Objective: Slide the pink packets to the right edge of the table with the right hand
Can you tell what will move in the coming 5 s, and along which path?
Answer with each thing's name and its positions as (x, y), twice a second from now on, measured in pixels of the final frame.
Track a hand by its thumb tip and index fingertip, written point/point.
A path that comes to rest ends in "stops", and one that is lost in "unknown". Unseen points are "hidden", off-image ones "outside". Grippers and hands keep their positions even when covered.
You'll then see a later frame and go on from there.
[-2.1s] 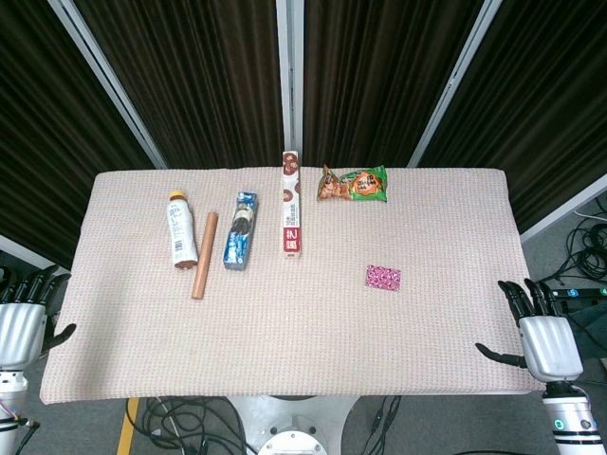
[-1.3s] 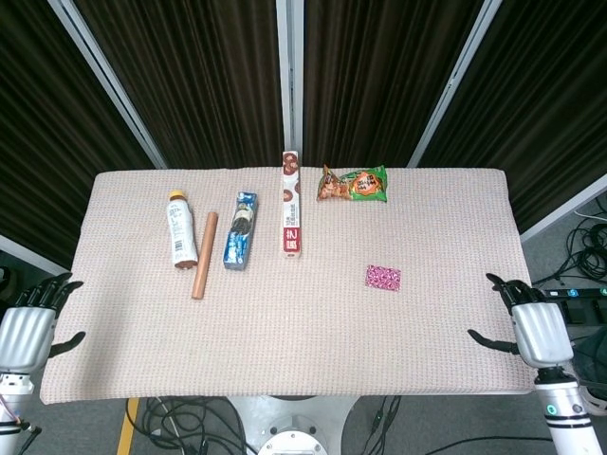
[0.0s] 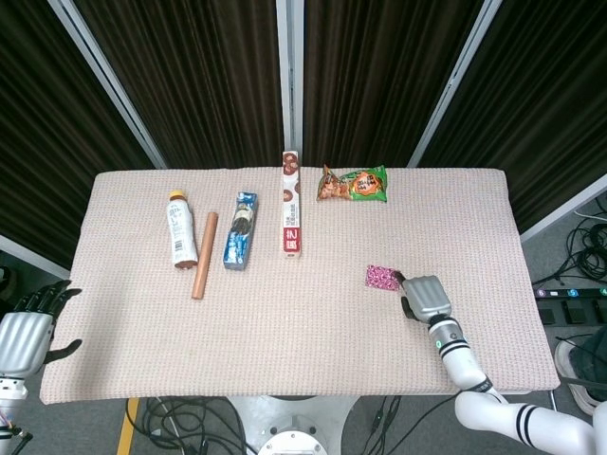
pink patterned packet: (383, 278) (383, 278) (385, 278) (394, 280) (409, 282) (422, 286) (433, 289) stops
right hand: (402, 298)/(394, 274) (388, 297)/(378, 274) (388, 296)/(379, 274) (397, 298)/(388, 275) (412, 301)/(403, 278) (425, 304)/(416, 281) (436, 306)/(426, 284) (436, 304)/(426, 284) (428, 300)/(419, 280) (419, 297)/(409, 277) (412, 305)/(402, 285)

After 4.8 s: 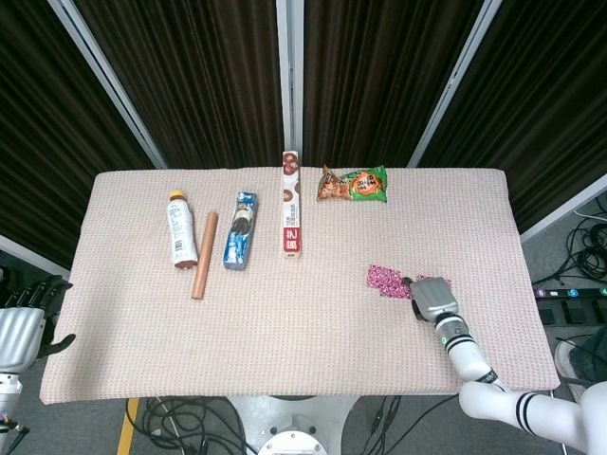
pink patterned packet: (397, 288) (393, 300) (392, 306) stops
left hand: (75, 335)/(72, 284) (74, 337)/(71, 286) (73, 338)/(70, 287) (71, 338)/(60, 289) (66, 336)/(44, 290) (58, 335)/(37, 287) stops
right hand: (414, 301)/(403, 281) (410, 313)/(399, 293) (408, 317)/(396, 295) (403, 312)/(393, 284) (392, 300)/(388, 266) (387, 293)/(388, 260) (382, 293)/(387, 260) (379, 291)/(387, 262) (377, 290)/(387, 263) (379, 291)/(388, 264) (385, 289)/(393, 261)

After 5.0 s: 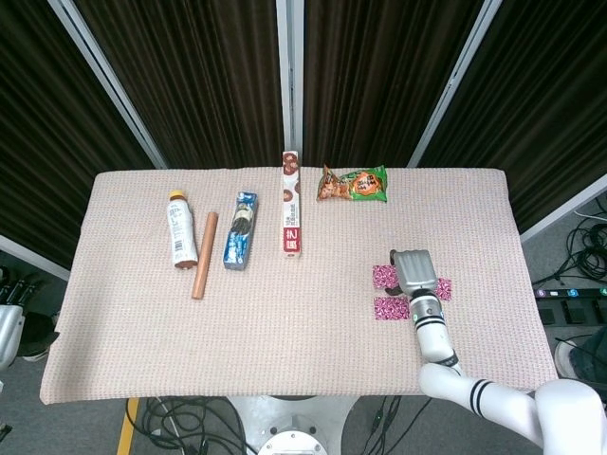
pink patterned packet: (390, 277) (425, 281) (433, 286) stops
right hand: (385, 289)/(393, 261) (420, 294)/(429, 265) (431, 299)/(440, 272) (430, 299)/(439, 272) (422, 296)/(436, 268) (404, 298)/(419, 268) (415, 319)/(401, 287) (398, 322)/(395, 288) (396, 323)/(394, 289) (392, 325)/(390, 292) (390, 324)/(391, 294)

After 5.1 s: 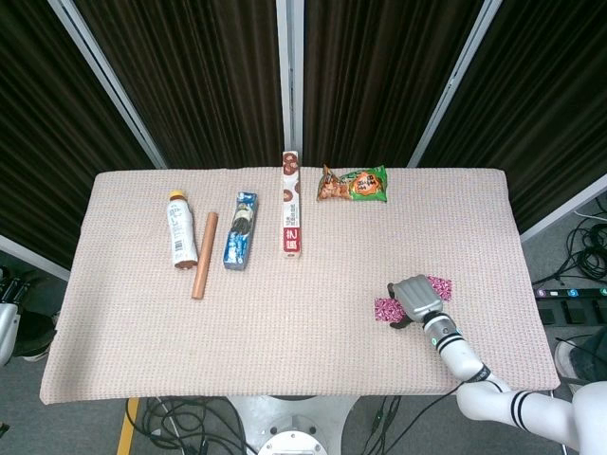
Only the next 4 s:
pink patterned packet: (392, 310) (394, 310) (396, 303) (429, 288) (441, 285) (436, 286) stops
left hand: (55, 331)/(29, 283) (55, 331)/(29, 283) (57, 331)/(31, 283) (62, 332)/(40, 284) (64, 332)/(43, 284) (61, 331)/(39, 283) (59, 331)/(37, 283) (58, 330)/(36, 282) (57, 328)/(34, 279)
right hand: (390, 324)/(392, 295) (396, 323)/(393, 296) (399, 317)/(396, 289) (432, 301)/(432, 273) (443, 299)/(447, 271) (438, 300)/(442, 273) (437, 301)/(441, 274) (433, 299)/(439, 271) (422, 291)/(433, 262)

